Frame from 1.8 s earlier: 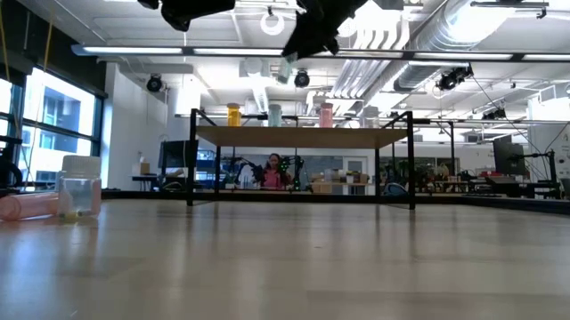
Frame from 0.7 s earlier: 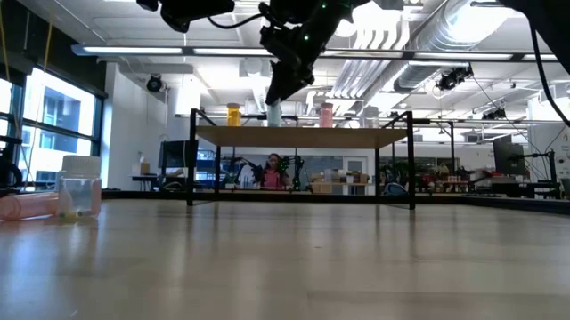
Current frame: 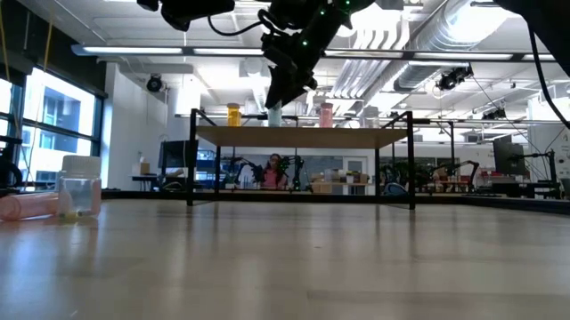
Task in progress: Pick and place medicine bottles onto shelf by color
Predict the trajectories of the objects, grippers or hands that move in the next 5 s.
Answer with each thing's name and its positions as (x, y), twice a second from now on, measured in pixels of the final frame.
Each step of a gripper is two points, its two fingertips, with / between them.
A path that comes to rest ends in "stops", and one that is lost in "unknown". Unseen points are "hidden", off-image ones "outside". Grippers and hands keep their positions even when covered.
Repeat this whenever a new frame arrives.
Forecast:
clear bottle with white cap: (79, 188) (79, 188) (79, 188) (79, 188) (79, 188) (79, 188) (79, 188) (79, 188) (79, 188) (87, 188) (98, 188)
robot's left gripper: (235, 5)/outside (235, 5)/outside (234, 6)/outside (232, 13)/outside (205, 44)/(195, 16) (149, 75)/(138, 48) (132, 94)/(123, 73) (103, 127)/(86, 113) (53, 169)/(25, 163) (74, 202)/(66, 207) (89, 201)/(89, 208)
robot's right gripper: (268, 107)/(275, 109) (272, 80)/(277, 84) (305, 66)/(307, 72) (347, 79)/(345, 87) (378, 75)/(377, 83) (363, 39)/(366, 52) (368, 17)/(371, 31) (374, 10)/(376, 26) stops

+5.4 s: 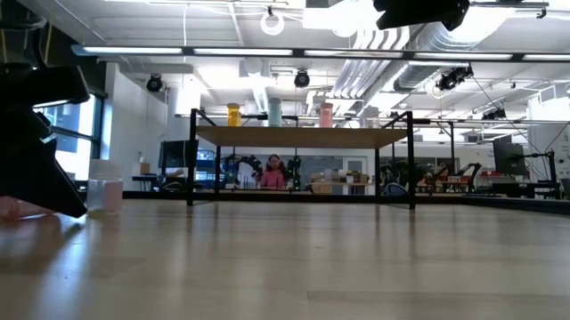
clear bottle with white cap: (105, 188) (112, 188) (114, 188) (145, 143) (176, 98) (199, 85) (220, 81) (239, 71) (249, 66) (252, 66) hidden
robot's left gripper: (86, 205)/(89, 215) (111, 194)/(119, 205) (115, 196)/(122, 205) (121, 199)/(122, 206) (170, 129)/(162, 131) (226, 101)/(222, 101) (221, 119)/(215, 120) (248, 91)/(247, 89) (256, 90)/(258, 86) (256, 92)/(257, 87) (251, 90)/(253, 82)
robot's right gripper: (376, 9)/(377, 25) (376, 9)/(377, 25) (376, 9)/(377, 25) (376, 9)/(377, 25) outside/(344, 19) outside (242, 1)/(241, 23) (234, 11)/(234, 34) (236, 22)/(237, 43) (237, 45)/(238, 57) (244, 42)/(246, 52)

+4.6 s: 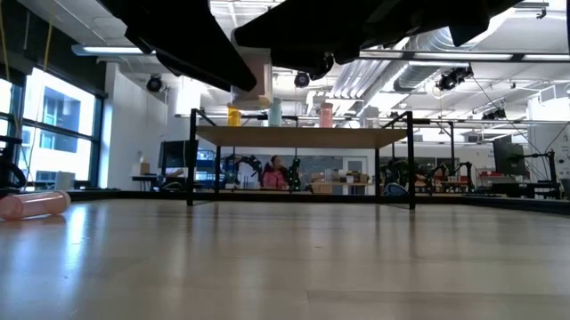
clear bottle with white cap: (252, 67) hidden hidden hidden (370, 79) (377, 105) (380, 114) stops
robot's left gripper: (256, 92)/(258, 86) (246, 84)/(246, 73) (236, 59)/(236, 52) (238, 116)/(238, 113) (243, 120)/(240, 118) (259, 108)/(256, 100) (259, 108)/(256, 100) (259, 108)/(256, 100) (248, 99)/(245, 88) (176, 101)/(170, 83) (85, 127)/(86, 118)
robot's right gripper: (237, 45)/(238, 56) (254, 31)/(256, 42) outside outside (363, 67)/(371, 71) (368, 93)/(376, 95) (371, 106)/(379, 109) (371, 108)/(381, 112) (370, 85)/(381, 92) (368, 38)/(372, 54) outside/(373, 16)

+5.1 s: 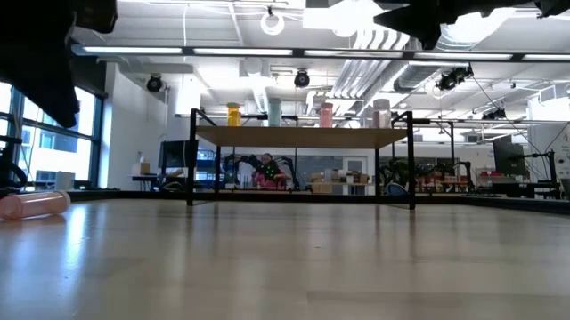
pink medicine bottle: (34, 205) (34, 205) (34, 205) (35, 205) (37, 205) (75, 196) (173, 158) (290, 71) (338, 23) (346, 14) (354, 4)
robot's left gripper: (78, 127)/(81, 116) (55, 165)/(71, 167) (22, 185)/(47, 195) (17, 200)/(44, 213) (18, 212)/(34, 224) (50, 210)/(55, 216) (171, 187)/(170, 188) (289, 99)/(283, 88) (362, 7)/outside outside (368, 2)/outside
robot's right gripper: outside/(372, 18) (366, 19)/(366, 39) (370, 10)/(368, 31) (370, 12)/(368, 33) (374, 3)/(372, 26) outside/(380, 15) outside outside outside outside outside

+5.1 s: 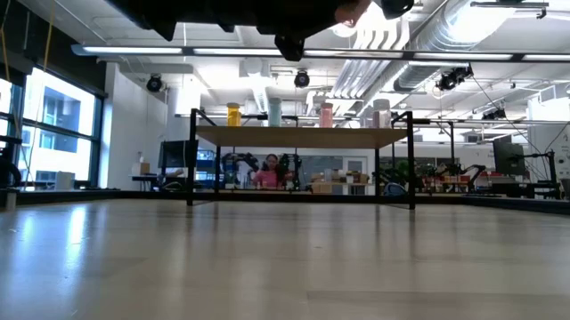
pink medicine bottle: (355, 3) (356, 7) (357, 12) (357, 11) (356, 13) (351, 16) (335, 23) (338, 47) (334, 85) (325, 110) (326, 111)
robot's left gripper: (368, 4)/outside (366, 20)/(367, 8) (365, 22)/(367, 11) (365, 23)/(367, 10) (361, 41)/(365, 22) (341, 71)/(342, 59) (290, 80)/(284, 68) (276, 95)/(265, 80) (274, 67)/(262, 48) stops
robot's right gripper: outside outside outside outside outside outside outside/(327, 1) (326, 37)/(330, 43) (324, 75)/(328, 79) (314, 104)/(319, 107) (316, 106)/(322, 109)

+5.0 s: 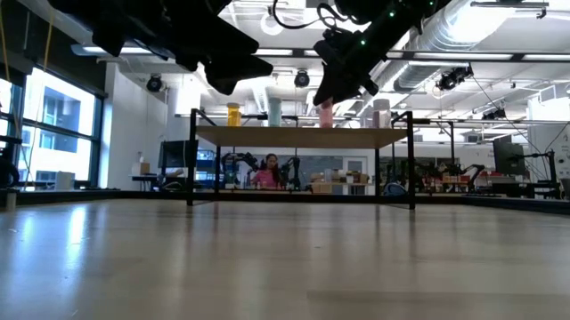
robot's left gripper: (273, 70)/(260, 51) (273, 70)/(260, 51) (272, 72)/(259, 54) (270, 75)/(258, 56) (265, 65)/(248, 42) (255, 52)/(232, 22) stops
robot's right gripper: (316, 106)/(322, 109) (315, 105)/(324, 109) (321, 85)/(330, 89) (370, 92)/(376, 96) (440, 87)/(444, 92) outside outside outside outside outside (532, 191)/(527, 198)

